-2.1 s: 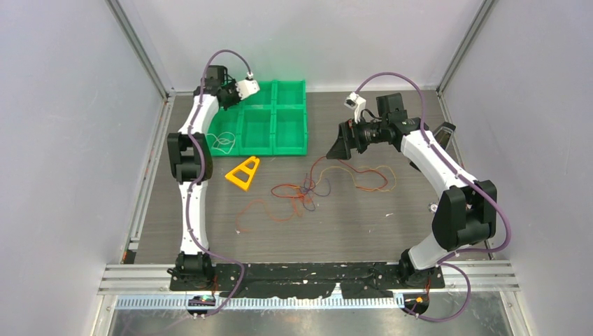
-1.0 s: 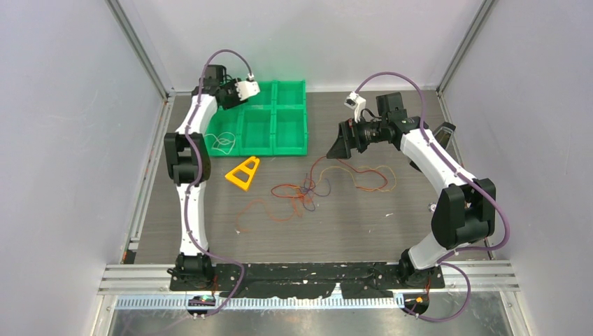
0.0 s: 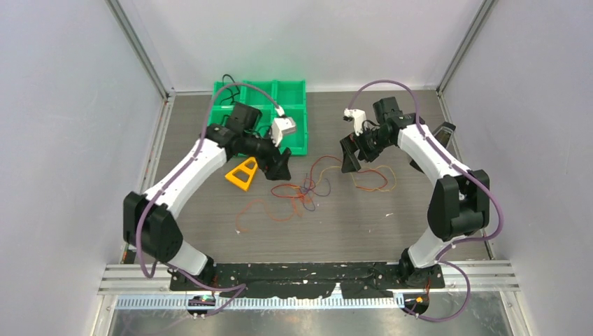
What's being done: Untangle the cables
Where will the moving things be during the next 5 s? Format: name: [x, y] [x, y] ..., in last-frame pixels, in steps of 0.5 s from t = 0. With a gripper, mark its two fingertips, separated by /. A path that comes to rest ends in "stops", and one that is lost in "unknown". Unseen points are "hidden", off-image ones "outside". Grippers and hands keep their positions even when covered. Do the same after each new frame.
red cable: [330, 179] [330, 179] [327, 173] [331, 134] [330, 123] [339, 111] [348, 98] [332, 117] [313, 150] [307, 160] [301, 136]
yellow cable: [353, 180] [353, 180] [353, 180] [354, 170] [353, 178] [349, 184] [345, 190] stops
orange cable: [276, 209] [276, 209] [275, 209] [286, 186] [295, 177] [295, 182] [289, 194] [288, 201] stops
purple cable: [314, 193] [314, 193] [314, 192] [319, 177] [314, 185] [303, 194] [293, 208] [292, 221] stops
robot's left gripper: [282, 160]/[290, 176] [286, 147]/[298, 161] [263, 127]/[279, 146] [254, 103]/[273, 131] [296, 133]/[307, 159] [305, 192]/[306, 192] [279, 188]/[290, 202] [269, 129]/[279, 163] [297, 109]/[302, 143] [294, 139]/[294, 140] [291, 104]/[292, 105]
robot's right gripper: [343, 171]/[358, 159] [330, 160]/[343, 151] [335, 152]/[335, 151] [338, 109]/[338, 108] [337, 89]/[337, 88] [352, 63]/[353, 61] [386, 32]/[387, 31] [343, 78]/[344, 77] [317, 120]/[317, 119] [309, 139]/[313, 118] [286, 149]/[293, 122]

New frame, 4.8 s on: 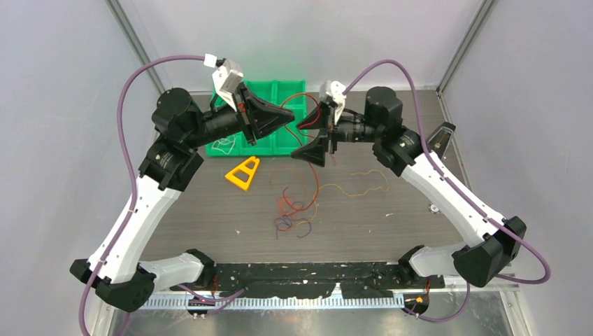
red cable: [305, 146] [291, 114] [297, 117] [305, 129] [305, 142] [298, 164] [298, 171] [295, 159] [291, 144] [290, 120] [267, 82]
robot's left gripper: [293, 113]/[294, 114] [278, 84]/[279, 85] [263, 115]/[264, 115] [283, 147]/[286, 154] [247, 127]/[260, 165] [287, 134]/[290, 176] [296, 152]/[298, 173] [290, 158]/[290, 159] [286, 133]/[286, 134] [280, 108]/[281, 108] [259, 72]/[259, 72]
robot's right gripper: [292, 153]/[297, 126] [291, 134]/[292, 131] [298, 113]/[299, 112] [287, 108]/[287, 108] [307, 116]/[307, 115] [293, 161]/[293, 160] [291, 165]/[291, 164] [297, 164]/[296, 153] [307, 142]/[307, 141] [297, 161]/[301, 144] [335, 136]/[349, 124]

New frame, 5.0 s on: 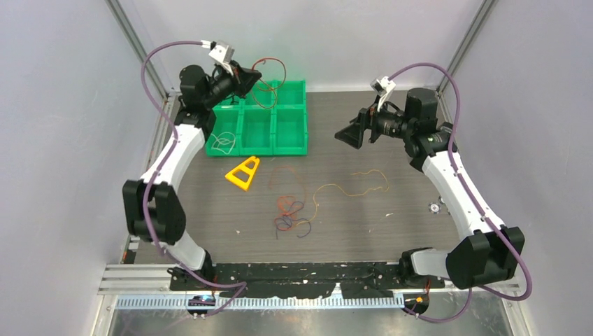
red cable: [268, 82] [259, 84] [257, 109] [257, 131] [259, 136] [259, 123] [258, 119] [257, 123] stops
robot's left gripper: [259, 73]/[260, 73] [251, 76]/[251, 76] [245, 100]/[246, 100] [248, 130]/[249, 129] [257, 122]/[258, 121] [253, 107]/[253, 106] [250, 111]/[251, 111] [254, 115]/[255, 115] [254, 131]/[255, 131] [246, 131]/[259, 131] [229, 105]/[256, 112]
robot's right gripper: [335, 135]/[349, 123] [336, 145]/[350, 132] [336, 149]/[349, 137] [336, 152]/[349, 140] [336, 154]/[349, 142] [336, 155]/[348, 144] [335, 155]/[348, 145] [336, 156]/[348, 146] [336, 157]/[348, 147] [336, 159]/[348, 148] [341, 160]/[353, 146]

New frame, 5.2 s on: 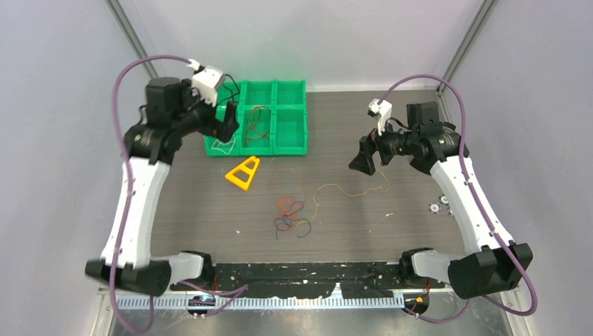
yellow cable: [344, 194] [344, 194] [344, 194] [342, 192] [323, 127] [328, 110] [331, 86] [334, 116] [324, 141] [313, 144] [307, 135]
purple cable: [292, 221] [292, 221] [292, 221] [292, 220] [291, 207] [295, 216] [296, 221] [305, 220] stops
robot's left gripper: [212, 109]/[240, 124] [238, 166]/[250, 195] [255, 174]/[264, 199] [252, 163]/[265, 187] [261, 118]/[274, 147] [290, 115]/[298, 144] [291, 189]/[294, 193] [268, 132]/[282, 157] [303, 100]/[307, 125] [309, 122]/[309, 123] [298, 99]/[299, 99]
robot's right gripper: [350, 165]/[365, 148] [366, 194]/[379, 175] [347, 208]/[353, 190] [355, 200]/[356, 200] [339, 120]/[339, 119] [322, 103]/[322, 103] [338, 65]/[338, 65] [335, 100]/[335, 100] [323, 124]/[323, 123] [317, 126]/[317, 126] [307, 121]/[320, 97]

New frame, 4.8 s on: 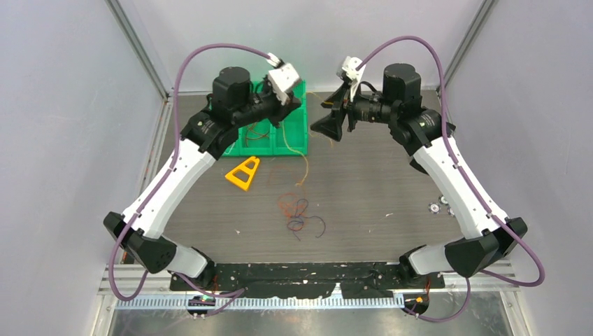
yellow cable: [305, 141] [312, 122] [308, 99] [307, 91] [302, 106] [297, 140] [296, 149] [299, 138] [304, 123] [305, 114] [305, 122]
robot's left gripper: [302, 103]/[302, 104] [303, 85]/[303, 85] [282, 73]/[283, 73] [282, 115]/[283, 116] [256, 75]/[267, 109] [297, 106]/[299, 125] [307, 120]/[308, 129] [283, 129]/[283, 130] [309, 135]/[309, 136] [308, 119]/[308, 119] [254, 113]/[266, 138]
robot's right gripper: [311, 127]/[321, 105] [286, 121]/[299, 97] [296, 109]/[297, 108] [303, 104]/[303, 104] [309, 120]/[309, 119] [306, 154]/[306, 153] [306, 157]/[306, 156] [313, 130]/[314, 129] [298, 102]/[299, 101] [293, 99]/[293, 99] [307, 112]/[307, 111]

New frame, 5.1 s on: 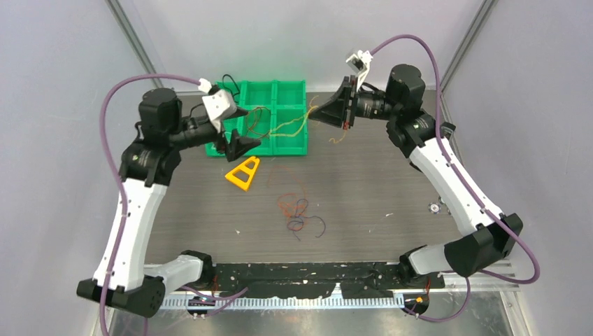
yellow cable: [305, 123] [295, 150] [293, 157] [292, 163] [291, 170] [268, 166] [260, 86] [259, 64] [254, 67] [234, 49] [244, 66]
robot's left gripper: [251, 114]/[262, 141] [287, 123]/[293, 147] [299, 147]/[300, 151] [300, 153]/[301, 162] [303, 163]/[303, 164] [282, 138]/[282, 138] [261, 43]/[262, 43] [248, 0]/[249, 1] [238, 6]/[239, 7] outside [249, 35]/[249, 35]
robot's right gripper: [309, 115]/[309, 115] [300, 145]/[300, 145] [299, 154]/[299, 153] [300, 156]/[300, 155] [301, 158]/[301, 155] [314, 160]/[316, 135] [328, 148]/[337, 124] [331, 145]/[342, 122] stops

